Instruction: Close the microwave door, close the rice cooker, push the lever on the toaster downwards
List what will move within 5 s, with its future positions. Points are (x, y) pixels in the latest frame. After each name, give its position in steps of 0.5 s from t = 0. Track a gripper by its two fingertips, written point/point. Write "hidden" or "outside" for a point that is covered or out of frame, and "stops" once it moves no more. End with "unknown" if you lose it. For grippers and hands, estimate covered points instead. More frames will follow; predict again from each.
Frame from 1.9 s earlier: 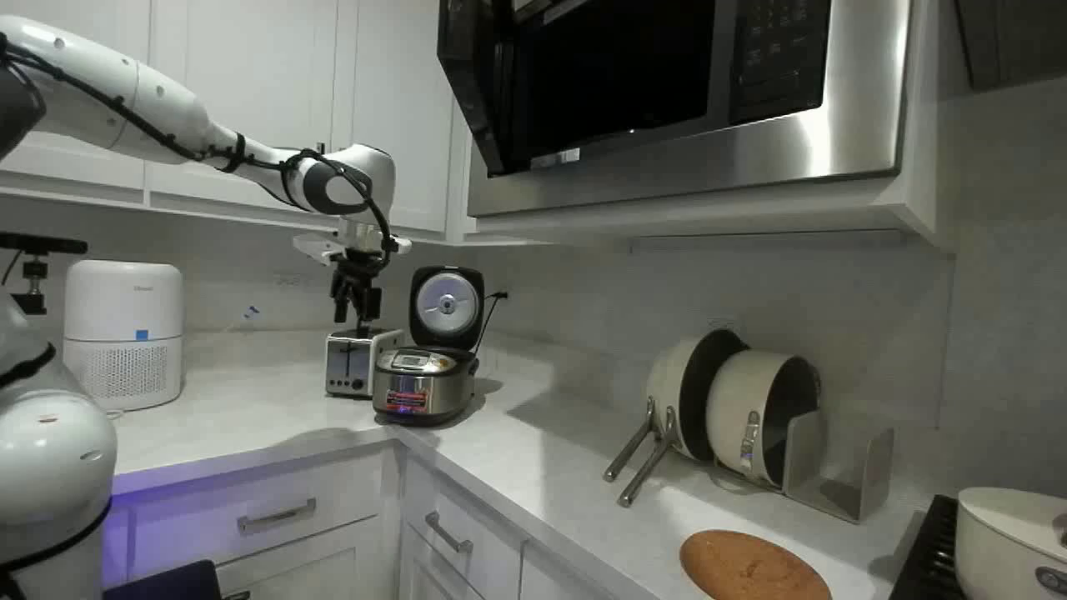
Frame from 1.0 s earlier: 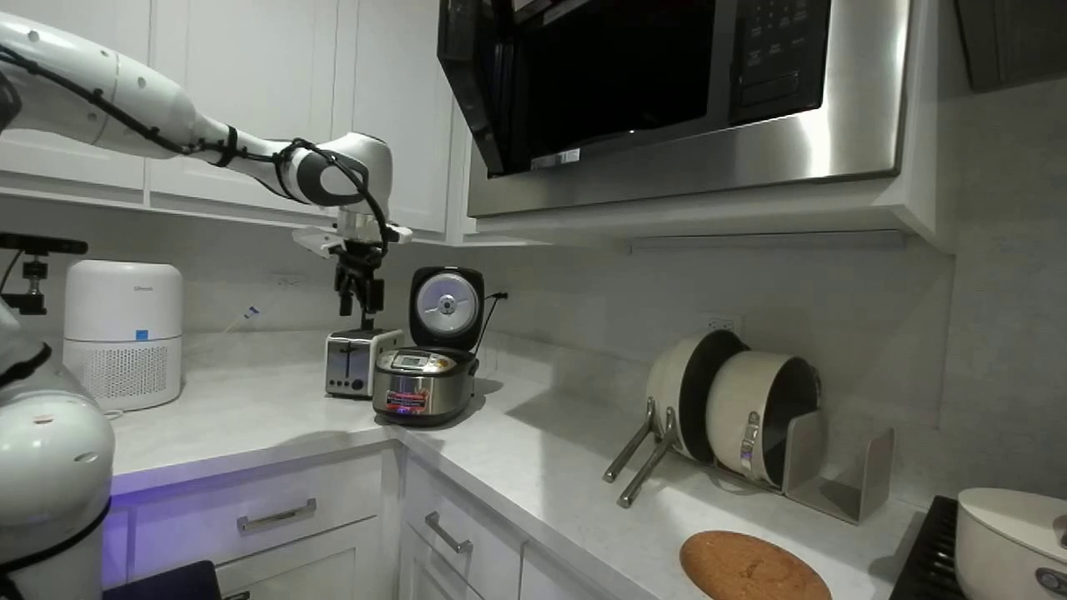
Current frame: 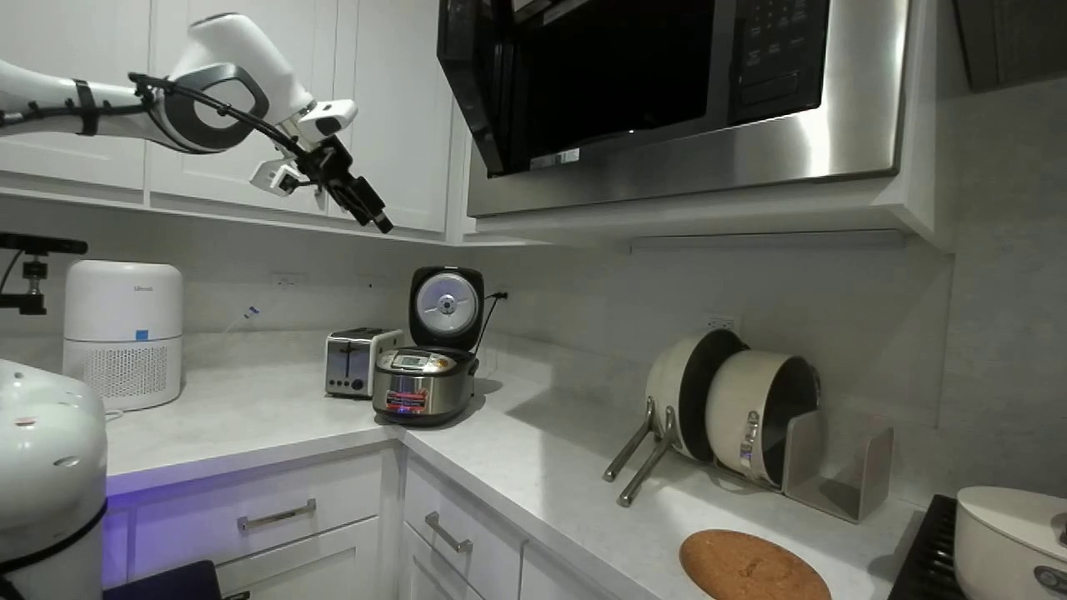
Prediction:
black microwave door: (475, 70) (475, 70) (475, 70) (475, 70) (475, 70) (487, 68) (522, 63) (550, 60) (572, 61) (590, 65) (601, 69)
gripper: (389, 230)/(368, 223) (418, 182)/(406, 182) (423, 148)/(422, 148) (433, 137)/(433, 137) (456, 124)/(456, 124) (478, 110)/(478, 110) (503, 111)/(503, 111) (529, 112)/(529, 112) (551, 101)/(551, 101) (561, 122)/(560, 122) (569, 122)/(569, 122)

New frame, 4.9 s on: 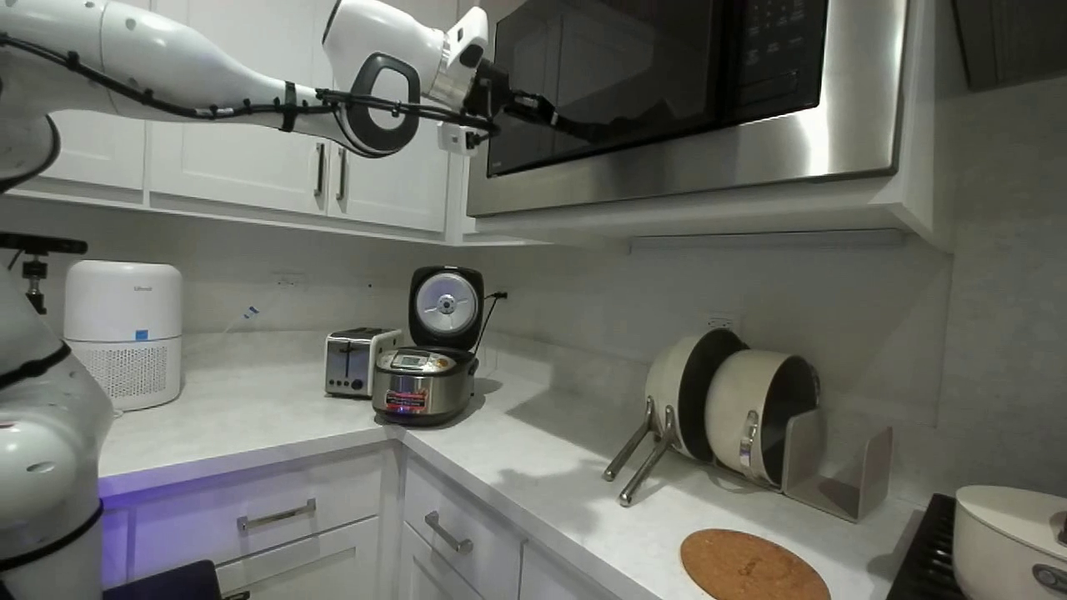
gripper: (565, 125)/(565, 125) (583, 120)/(583, 120) (592, 122)/(591, 122) (592, 122)/(592, 122) (591, 124)/(590, 124) (590, 127)/(590, 127) (590, 130)/(590, 130) (586, 133)/(586, 133) (556, 163)/(542, 161) (538, 165)/(516, 164) (507, 188)/(483, 189)

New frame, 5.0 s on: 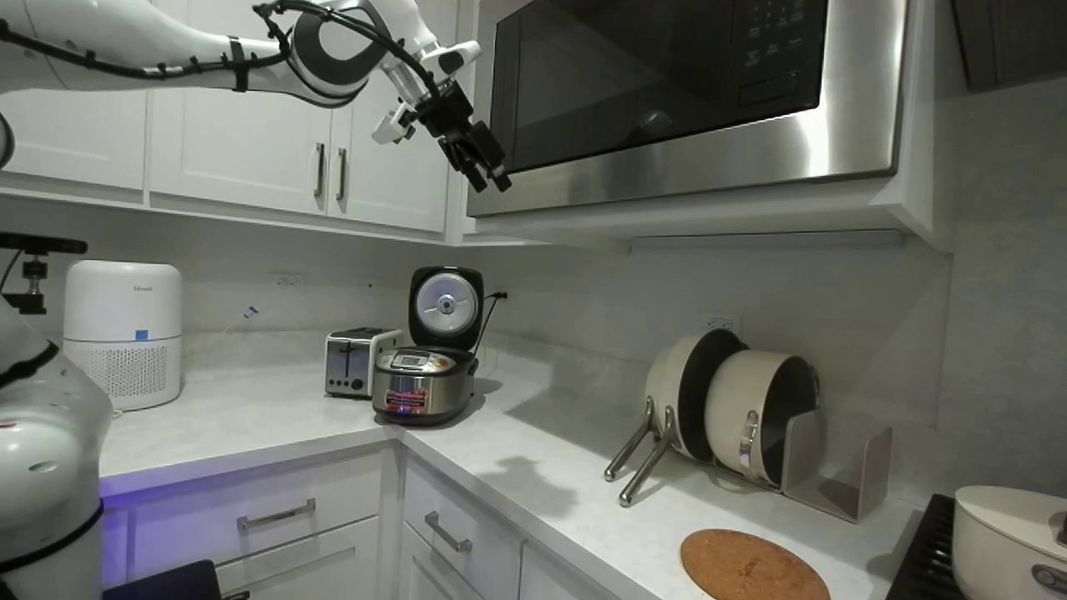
gripper: (507, 188)/(483, 189) (468, 201)/(440, 203) (433, 218)/(400, 216) (405, 229)/(368, 223) (376, 231)/(337, 224) (377, 230)/(341, 223) (384, 234)/(349, 228) (389, 232)/(356, 226) (398, 236)/(367, 230) (414, 233)/(384, 228) (424, 237)/(396, 234)

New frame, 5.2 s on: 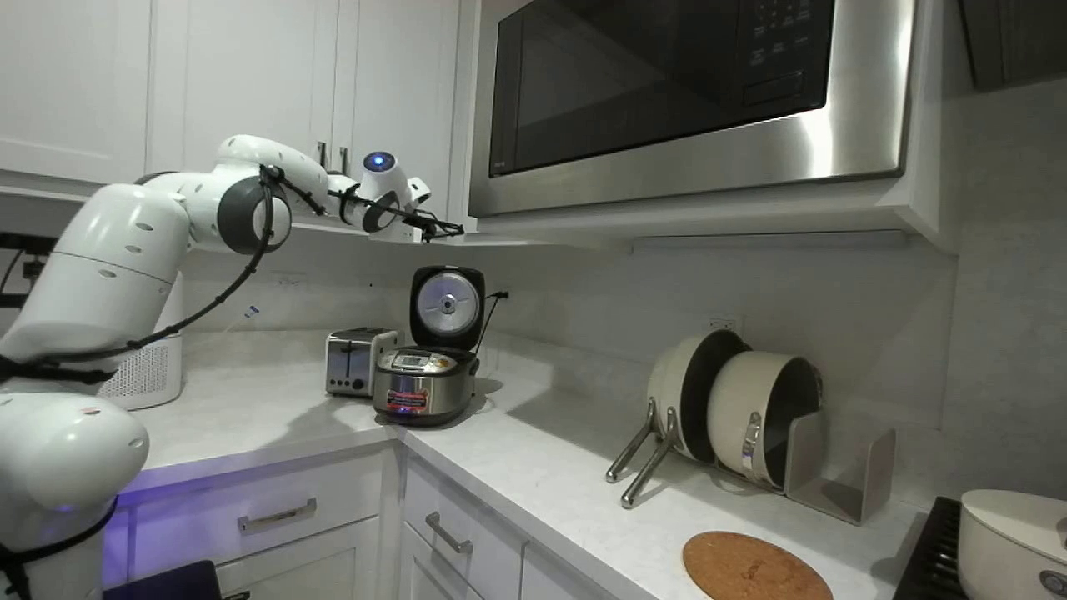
rice cooker lid: (447, 307) (447, 307) (447, 307) (447, 307) (447, 307) (447, 307) (447, 307) (445, 307) (441, 309) (436, 318) (431, 330)
gripper: (428, 240)/(399, 238) (441, 246)/(414, 245) (443, 247)/(416, 245) (447, 250)/(421, 249) (453, 256)/(441, 255) (446, 263)/(446, 263) (444, 264)/(444, 264) (441, 264)/(441, 264) (435, 269)/(435, 269) (425, 289)/(424, 289) (419, 308)/(419, 308)

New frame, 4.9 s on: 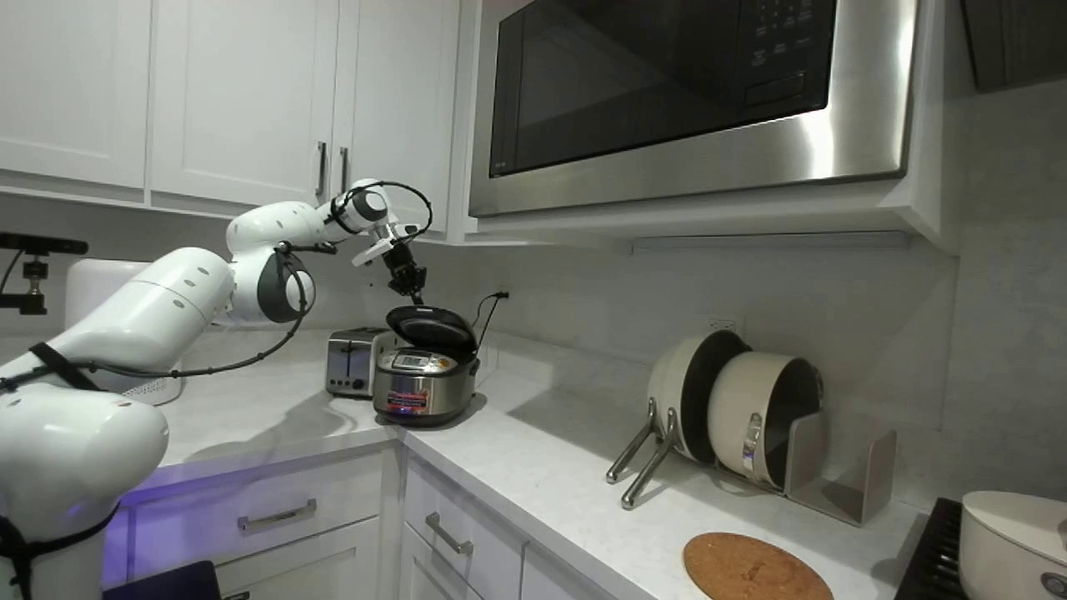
gripper: (420, 305)/(420, 305) (416, 322)/(415, 322) (414, 330)/(413, 330) (413, 336)/(412, 337) (412, 339)/(412, 339) (412, 339)/(412, 339) (412, 340)/(412, 340) (411, 340)/(411, 340) (412, 348)/(404, 348) (411, 352)/(388, 352) (406, 342)/(379, 342)

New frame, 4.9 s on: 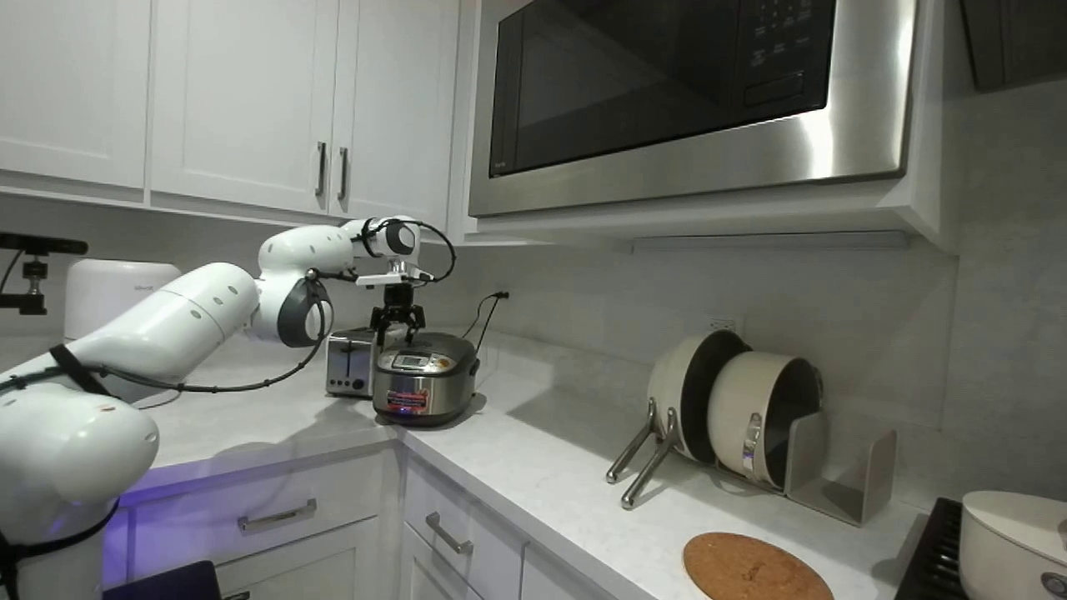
gripper: (408, 346)/(381, 346) (406, 329)/(379, 329) (407, 305)/(380, 305) (409, 297)/(381, 297) (408, 299)/(380, 300) (392, 299)/(363, 297) (379, 294)/(350, 290) (388, 284)/(360, 280) stops

